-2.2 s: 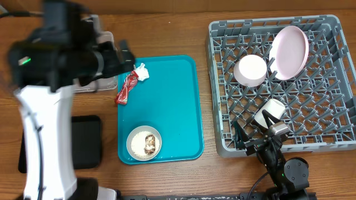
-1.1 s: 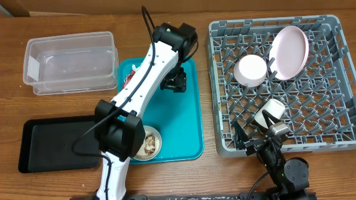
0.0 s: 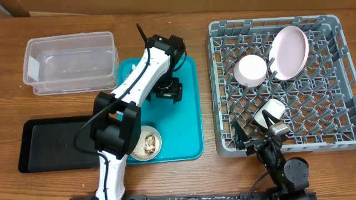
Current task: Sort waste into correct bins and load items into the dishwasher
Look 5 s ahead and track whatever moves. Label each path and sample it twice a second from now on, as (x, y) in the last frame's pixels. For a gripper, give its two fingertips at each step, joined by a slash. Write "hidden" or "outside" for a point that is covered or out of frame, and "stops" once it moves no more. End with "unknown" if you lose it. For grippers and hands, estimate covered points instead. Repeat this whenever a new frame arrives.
grey bowl: (144, 143) (144, 143) (144, 143) (145, 143) (148, 140) (145, 130) (136, 124) (112, 124) (87, 120) (73, 113) (70, 110)
brown food piece: (150, 144) (150, 144) (150, 144) (150, 144) (152, 142) (151, 134) (142, 128) (114, 127) (86, 129) (75, 140) (73, 146)
white rice: (144, 144) (144, 145) (144, 145) (145, 145) (147, 142) (145, 133) (137, 127) (111, 126) (83, 131) (72, 140) (69, 144)
robot's left gripper: (151, 101)/(174, 102) (153, 115)/(172, 115) (142, 117)/(167, 115) (147, 141)/(168, 140) (150, 137)/(166, 136) (158, 126)/(164, 127) (156, 128)/(156, 128) (125, 118)/(125, 118) (92, 110)/(92, 110) (77, 110)/(77, 110) (70, 105)/(70, 105)

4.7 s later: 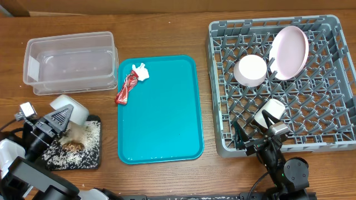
grey bowl: (70, 110) (71, 110) (72, 111) (116, 92) (175, 71) (236, 59) (241, 59) (242, 60) (234, 66) (229, 71) (225, 68)
robot's left gripper: (72, 106)/(72, 106) (71, 105)/(71, 105) (72, 106)/(72, 106) (102, 100)/(102, 100) (188, 70)/(188, 70) (247, 66)/(248, 66) (254, 68)/(254, 68) (250, 61)/(250, 61) (244, 65)/(249, 65) (229, 60)/(234, 57) (216, 56)/(224, 52)

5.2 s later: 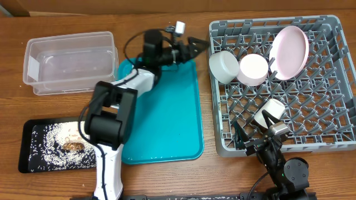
crumpled white tissue: hidden (141, 72) (141, 72) hidden hidden hidden (106, 66) stops
red wrapper: hidden (126, 88) (126, 88) (126, 88) (126, 89) (126, 89) (126, 89) (128, 90) (133, 90) (123, 73) (102, 62)
robot's left gripper: (200, 49)/(209, 44) (149, 56)/(170, 48) (128, 64)/(154, 66) (142, 76)/(156, 79) (147, 74)/(147, 74) (98, 66)/(124, 61) (130, 68)/(155, 68) (121, 81)/(144, 82) (134, 87)/(134, 87) (136, 58)/(136, 58) (91, 57)/(110, 51)

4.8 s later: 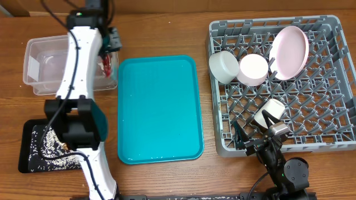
red wrapper: (106, 62) (95, 62) hidden hidden hidden hidden (90, 66) stops
robot's left gripper: (102, 51)/(113, 48) (83, 49)/(111, 39) (131, 44)/(168, 47) (156, 50)/(192, 63) (159, 22)/(196, 39) (123, 11)/(167, 29) (73, 24)/(119, 29) (66, 85)/(109, 88) (95, 106)/(129, 112) (111, 114)/(140, 122) (112, 114)/(141, 123)

